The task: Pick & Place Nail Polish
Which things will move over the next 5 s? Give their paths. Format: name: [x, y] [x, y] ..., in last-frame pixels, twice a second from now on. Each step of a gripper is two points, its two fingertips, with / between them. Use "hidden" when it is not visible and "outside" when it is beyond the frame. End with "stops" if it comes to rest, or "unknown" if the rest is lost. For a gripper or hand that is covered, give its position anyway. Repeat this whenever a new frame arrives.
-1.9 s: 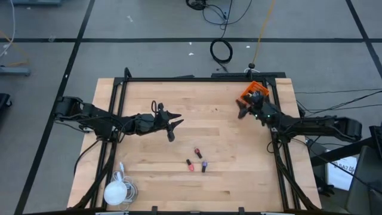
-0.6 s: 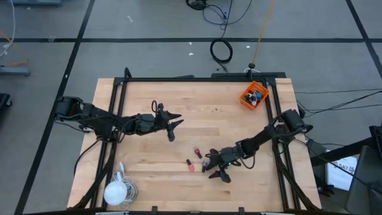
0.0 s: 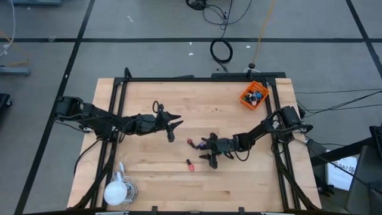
pink nail polish bottle: [190, 165] [190, 165] [190, 165] [188, 161] [185, 148] [184, 137] stops
robot's left gripper: [183, 117]/[184, 121] [183, 135]/[183, 139] [186, 158]/[185, 163] [187, 167]/[186, 171] [188, 150]/[188, 154] [189, 141]/[190, 145] stops
robot's right gripper: [199, 156]/[199, 150] [195, 166]/[194, 158] [194, 180]/[192, 173] [193, 172]/[193, 165] [195, 160]/[195, 152] [200, 147]/[200, 139] [200, 148]/[199, 140] [202, 149]/[201, 142] [203, 150]/[202, 143] [206, 149]/[206, 143] [207, 148]/[206, 144]

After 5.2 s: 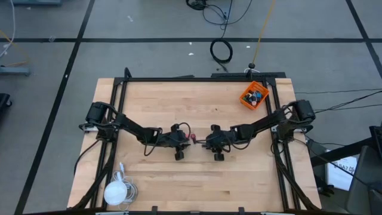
robot's left gripper: [190, 140]/[191, 145] [199, 138]/[201, 141] [203, 136]/[207, 143] [205, 135]/[208, 142] [206, 131]/[209, 135] [207, 133]/[208, 135] [207, 134]/[207, 136] [205, 146]/[205, 148] [203, 142]/[203, 144] [210, 142]/[210, 144] [215, 147]/[215, 148]
robot's right gripper: [206, 148]/[206, 144] [204, 142]/[204, 138] [204, 142]/[204, 137] [201, 140]/[201, 135] [199, 138]/[200, 133] [200, 137]/[201, 132] [205, 144]/[206, 137] [212, 138]/[214, 132] [212, 132]/[214, 127] [211, 146]/[208, 137] [210, 150]/[206, 141]

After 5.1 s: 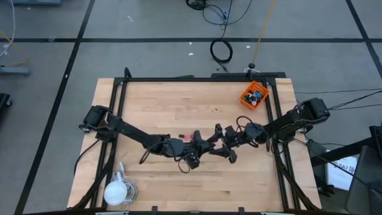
purple nail polish bottle: [211, 146] [213, 146] [213, 146] [212, 144] [214, 135] [223, 122] [245, 103] hidden hidden [248, 100] [248, 100]
robot's left gripper: [216, 147]/[215, 148] [216, 146]/[216, 147] [216, 147]/[216, 148] [213, 146]/[213, 151] [208, 137]/[209, 143] [204, 131]/[206, 137] [199, 122]/[202, 127] [200, 124]/[203, 129] [200, 126]/[202, 131] [188, 136]/[189, 142] [183, 134]/[184, 139]
robot's right gripper: [209, 152]/[205, 143] [206, 152]/[203, 144] [206, 150]/[204, 146] [203, 147]/[202, 143] [205, 134]/[205, 131] [213, 125]/[214, 122] [242, 100]/[246, 98] [251, 95]/[257, 94] [234, 100]/[241, 96] [224, 127]/[225, 119] [222, 129]/[223, 121]

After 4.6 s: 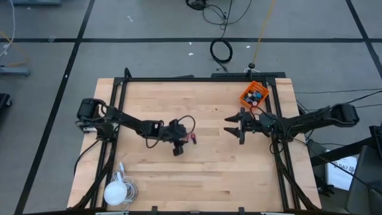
pink nail polish bottle: [184, 137] [182, 136] [184, 137] [184, 137] [184, 138] [188, 135] [195, 132] [200, 128] [197, 126] stops
robot's left gripper: [188, 137]/[189, 142] [181, 133]/[183, 139] [182, 134]/[182, 140] [183, 136]/[183, 141] [182, 138]/[182, 141] [185, 135]/[184, 136] [201, 127]/[201, 128] [201, 126]/[201, 127] [197, 123]/[197, 125] [197, 125]/[196, 126] [201, 126]/[201, 127]
robot's right gripper: [223, 127]/[224, 119] [222, 129]/[223, 121] [222, 129]/[223, 121] [222, 129]/[223, 121] [222, 129]/[223, 121] [222, 126]/[223, 120] [211, 127]/[213, 121] [200, 128]/[202, 123] [201, 126]/[202, 121] [201, 128]/[201, 123] [196, 132]/[197, 126]

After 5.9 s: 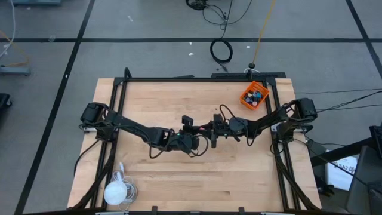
pink nail polish bottle: [199, 128] [203, 124] [230, 107] [248, 99] hidden hidden [251, 100] stops
dark red nail polish bottle: hidden [195, 139] hidden hidden hidden hidden [195, 139] [203, 140] [207, 140] stops
robot's left gripper: [200, 126]/[200, 129] [202, 135]/[202, 140] [206, 140]/[205, 146] [209, 133]/[209, 138] [208, 134]/[209, 139] [205, 137]/[205, 143] [193, 130]/[194, 135] [193, 133]/[194, 138] [200, 132]/[201, 137] stops
robot's right gripper: [196, 130]/[197, 128] [200, 126]/[201, 124] [226, 106]/[228, 105] [248, 97]/[251, 97] [248, 97]/[254, 96] [229, 107]/[233, 103] [226, 117]/[227, 112] [225, 121]/[226, 116] [218, 138]/[218, 132] [205, 145]/[206, 138] [205, 144]/[205, 137]

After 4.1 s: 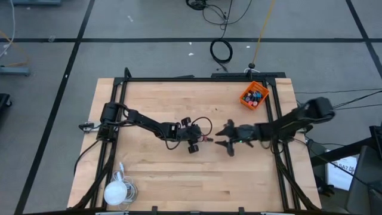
dark red nail polish bottle: [208, 140] [208, 140] [208, 140] [208, 140] [207, 140] [208, 138] [218, 130] hidden hidden hidden [250, 97]
robot's left gripper: [199, 132]/[201, 137] [199, 132]/[201, 137] [199, 132]/[201, 137] [199, 132]/[201, 137] [199, 132]/[201, 137] [199, 132]/[201, 137] [199, 132]/[200, 137] [198, 132]/[200, 137] [200, 132]/[201, 137] [197, 131]/[198, 135] [174, 119]/[175, 124]
robot's right gripper: [215, 141]/[215, 134] [205, 145]/[205, 138] [205, 143]/[205, 135] [206, 145]/[206, 136] [209, 143]/[209, 139] [209, 140]/[209, 138] [220, 125]/[221, 123] [253, 101]/[255, 100] [249, 102]/[257, 99] [234, 110]/[240, 105] [239, 120]/[239, 112]

